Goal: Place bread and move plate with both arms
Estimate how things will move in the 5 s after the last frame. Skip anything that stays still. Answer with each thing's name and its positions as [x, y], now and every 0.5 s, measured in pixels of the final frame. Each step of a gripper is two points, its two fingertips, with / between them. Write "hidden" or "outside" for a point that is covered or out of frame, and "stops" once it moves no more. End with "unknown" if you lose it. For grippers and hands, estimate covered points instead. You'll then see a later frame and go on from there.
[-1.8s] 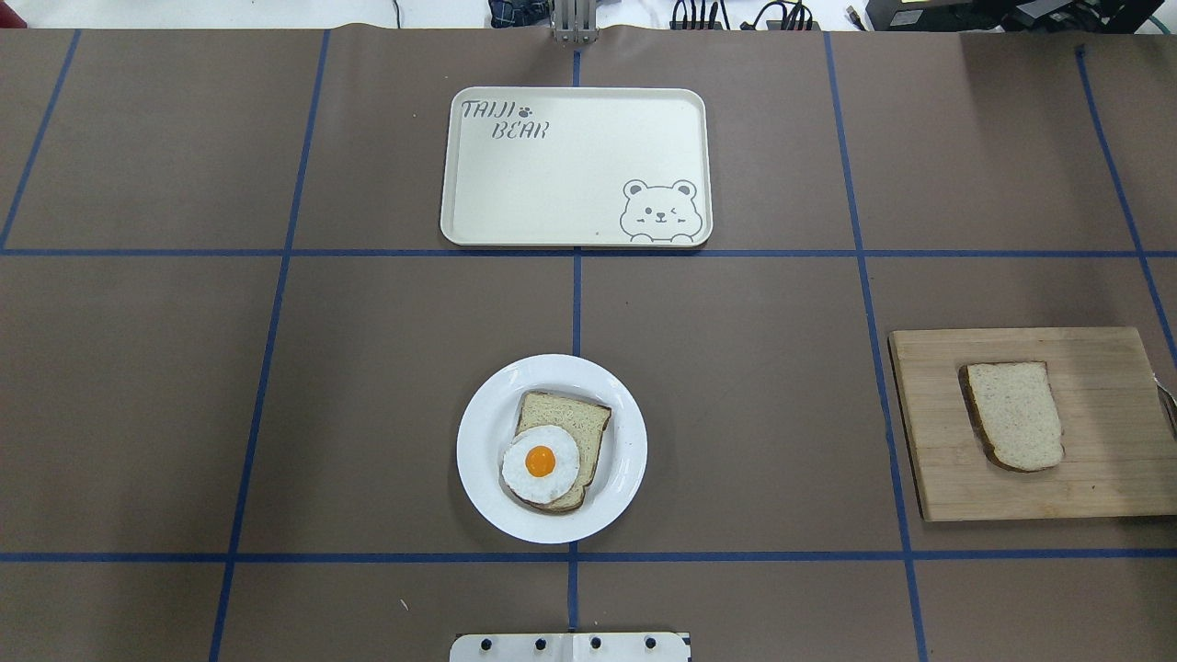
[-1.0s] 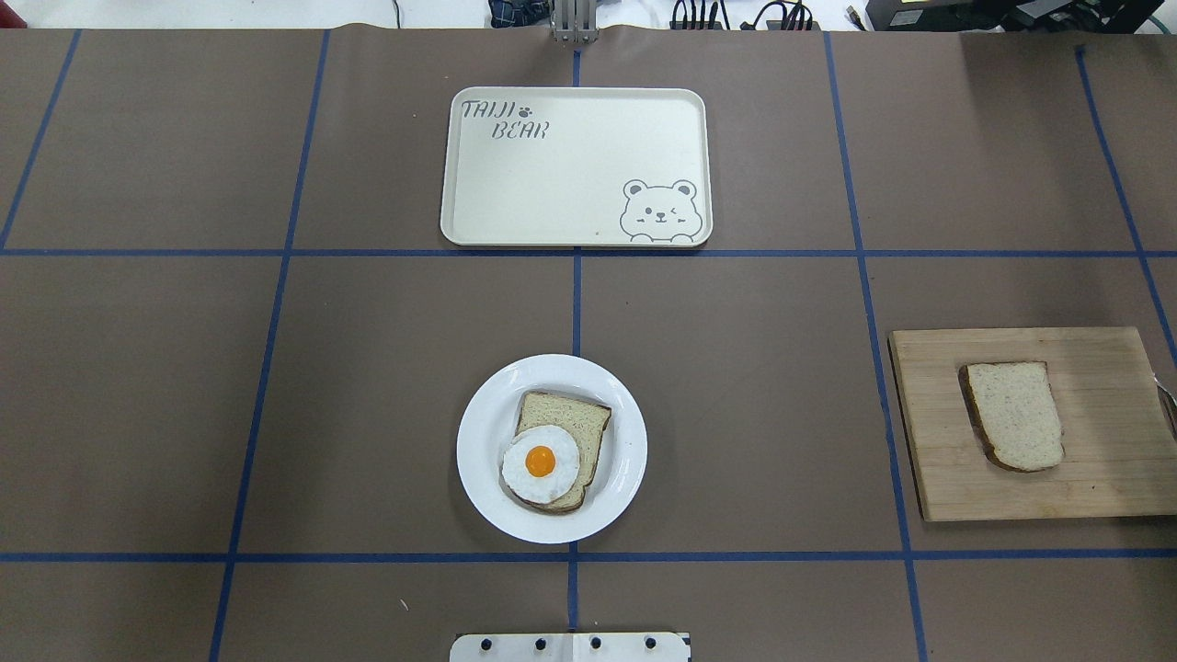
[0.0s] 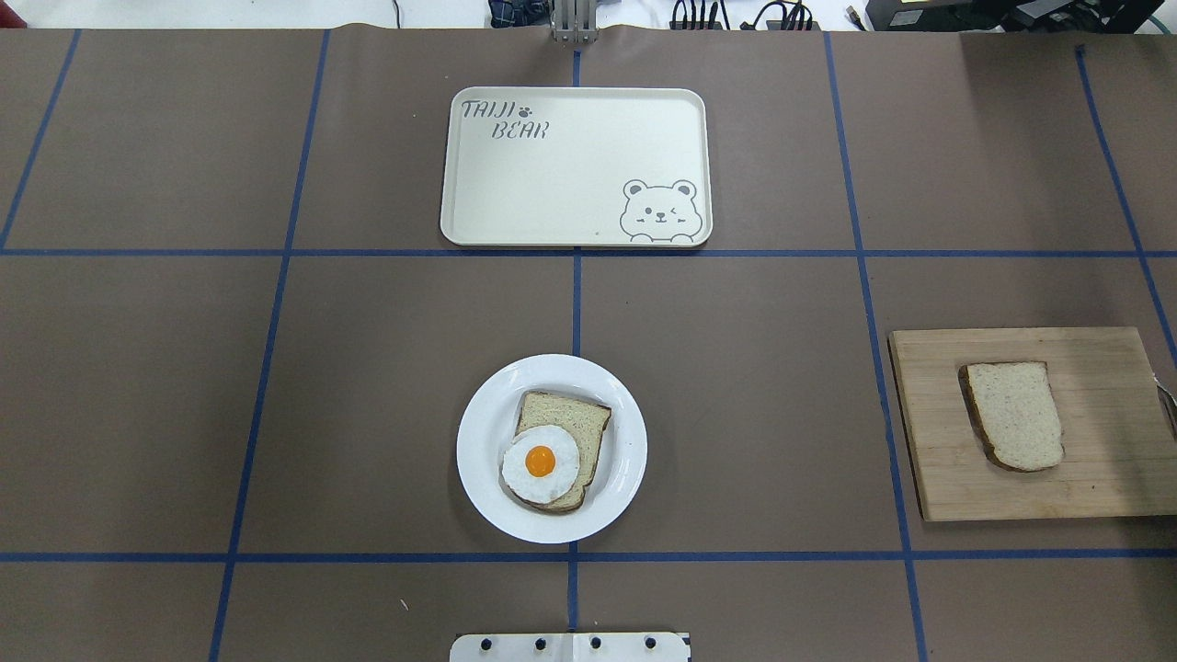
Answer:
plain bread slice: [1013, 414] [1013, 414] [1013, 414] [1013, 414] [1008, 418] [1002, 423] [1009, 423] [1033, 391] [1059, 356] [915, 293] [733, 309]
robot's right gripper: outside [1134, 298]/outside [1041, 344]/[1094, 346] [1020, 364]/[1056, 364] [1018, 371]/[1034, 371] [1019, 374]/[1023, 374] [1029, 373]/[1030, 373] [1079, 347]/[1080, 347] [1087, 297]/[1088, 297] [960, 227]/[962, 227] [779, 255]/[780, 256]

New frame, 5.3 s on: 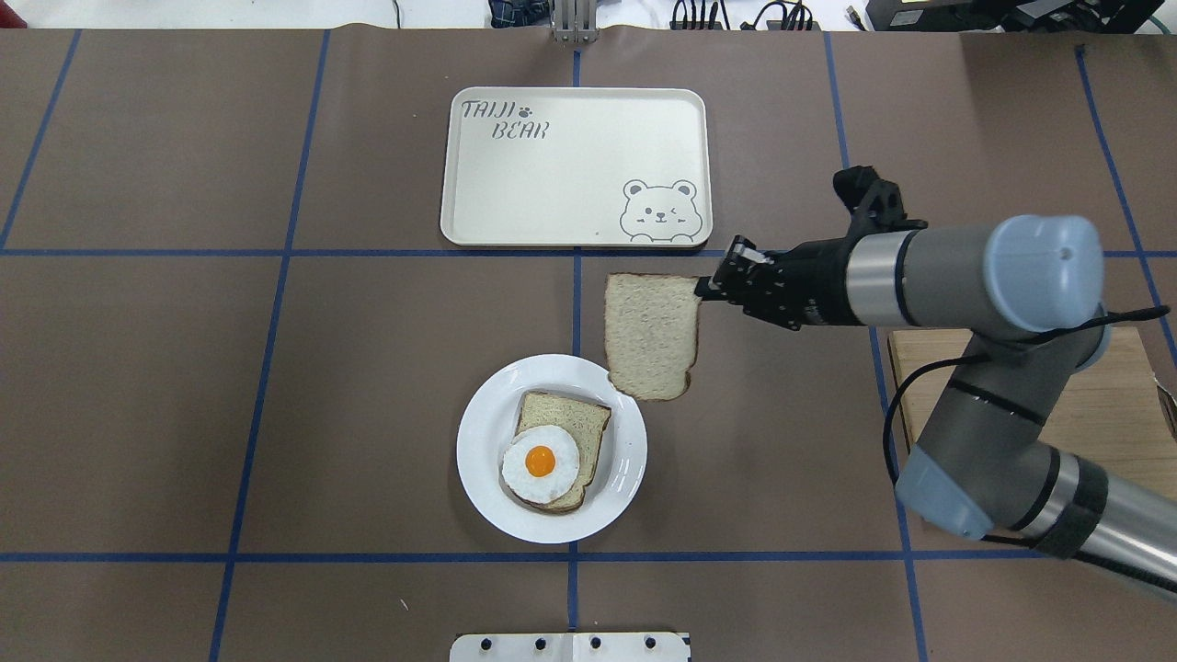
plain bread slice: [651, 335] [563, 410] [554, 445] [557, 452] stops
robot's left gripper: outside outside outside outside outside outside outside [85, 197]/[141, 197] [212, 290]/[259, 277] [335, 376]/[380, 361] [430, 436]/[473, 423]
robot's right gripper: [699, 289]/[700, 291] [602, 370]/[603, 371] [598, 404]/[599, 405] [604, 412]/[606, 412] [601, 407]/[614, 413] [630, 317]/[691, 343] [795, 205]/[869, 217] [1029, 192]/[1105, 179] outside outside outside

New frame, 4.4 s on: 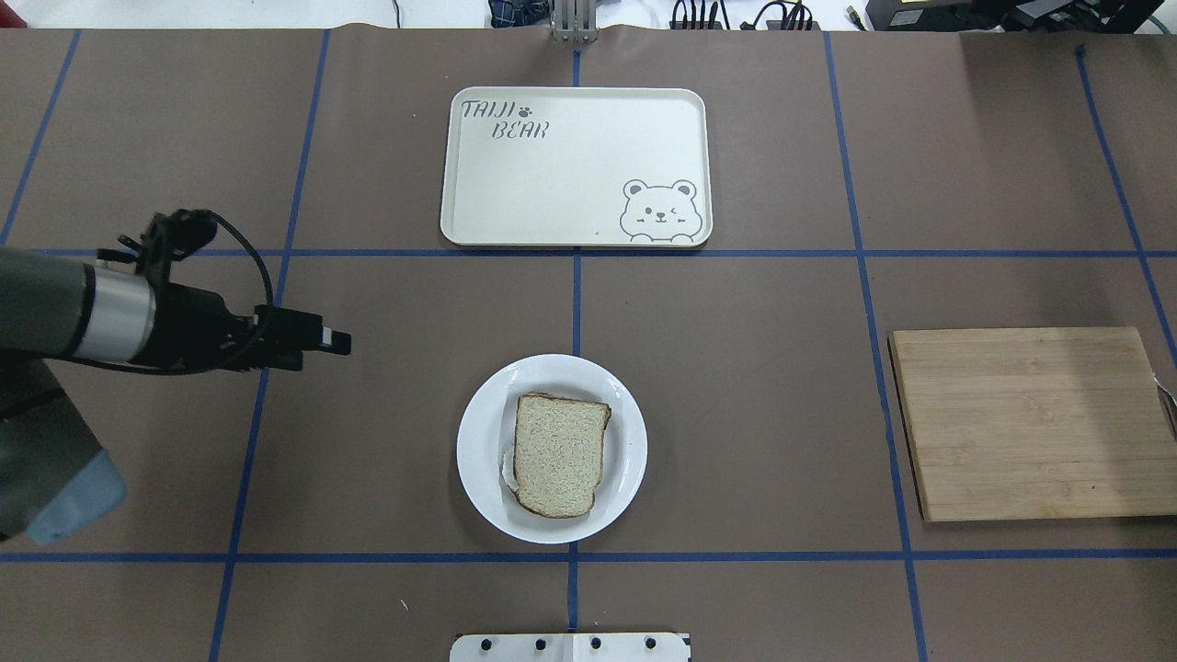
plain bread slice: [559, 456] [559, 456] [559, 456] [562, 456] [569, 456] [580, 456] [598, 435] [619, 390] [602, 293] [575, 183] [561, 111]
white round plate: [552, 449] [552, 449] [552, 449] [555, 449] [560, 449] [570, 449] [587, 429] [607, 385] [589, 293] [561, 189] [546, 121]
bread slice with fried egg: [555, 451] [555, 451] [555, 451] [558, 451] [564, 451] [574, 451] [590, 432] [609, 391] [592, 301] [566, 199] [552, 131]
robot's left gripper: [314, 364]/[358, 349] [424, 432]/[467, 419] [451, 447]/[482, 437] [467, 460]/[488, 454] [487, 468]/[502, 464] [496, 467]/[499, 466] [518, 464]/[521, 463] [537, 425]/[539, 423] [533, 315]/[534, 312] [521, 198]/[522, 194] [533, 172]/[534, 169]

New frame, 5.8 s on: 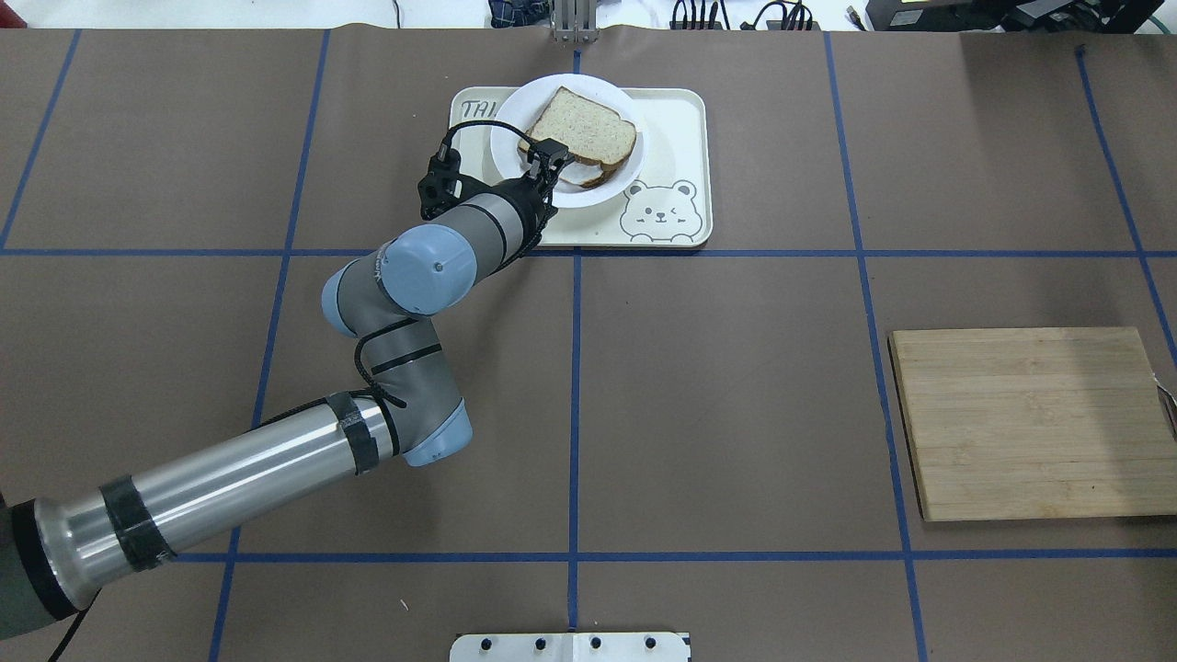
robot's left gripper: [555, 208]/[569, 164] [547, 238]/[581, 186] [499, 264]/[564, 239] [348, 240]/[420, 255] [79, 165]/[151, 201] outside outside outside outside outside outside

